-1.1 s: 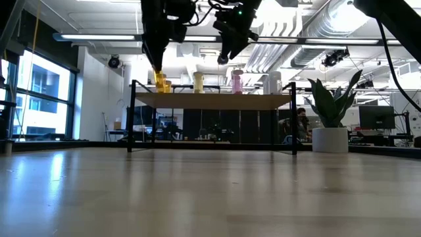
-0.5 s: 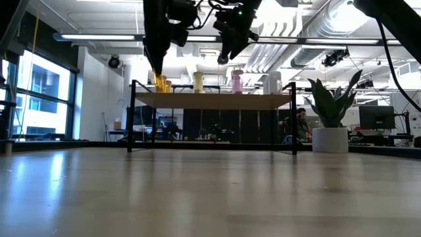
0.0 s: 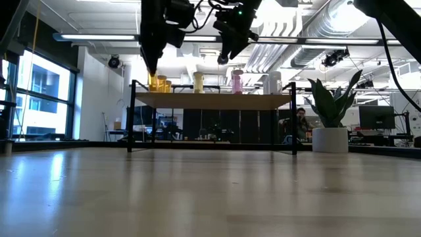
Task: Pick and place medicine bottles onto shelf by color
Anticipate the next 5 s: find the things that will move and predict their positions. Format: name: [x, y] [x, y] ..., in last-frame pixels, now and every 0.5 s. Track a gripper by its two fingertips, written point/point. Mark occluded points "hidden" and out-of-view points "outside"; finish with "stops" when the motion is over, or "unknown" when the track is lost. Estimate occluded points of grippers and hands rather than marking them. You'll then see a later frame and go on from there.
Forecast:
robot's left gripper: [151, 75]/[151, 73] [155, 76]/[155, 74] [154, 76]/[155, 75] [154, 76]/[155, 75] [156, 77]/[156, 75] [156, 77]/[157, 75] [156, 77]/[157, 75] [156, 77]/[157, 75] [162, 66]/[163, 64] [163, 39]/[165, 35] [163, 1]/outside
robot's right gripper: [223, 58]/[230, 59] [223, 58]/[230, 59] [223, 58]/[230, 59] [223, 58]/[231, 59] [224, 58]/[232, 59] [224, 59]/[232, 59] [227, 56]/[234, 56] [227, 56]/[234, 56] [227, 56]/[234, 56] [227, 52]/[234, 53] [222, 39]/[229, 42]

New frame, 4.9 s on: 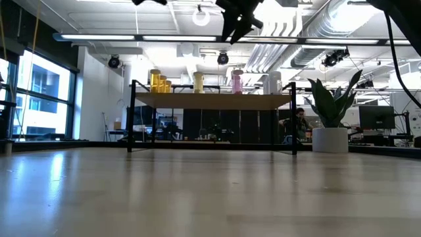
robot's left gripper: [167, 5]/outside outside [103, 7]/outside [97, 23]/[88, 12] [105, 49]/[98, 40] [103, 59]/[97, 49] [107, 62]/[102, 53] stops
robot's right gripper: [223, 41]/[231, 44] [209, 27]/[218, 34] [196, 8]/[204, 18] outside outside [300, 21]/[302, 33] [312, 41]/[310, 55] [319, 64]/[317, 76] [320, 81]/[319, 95] stops

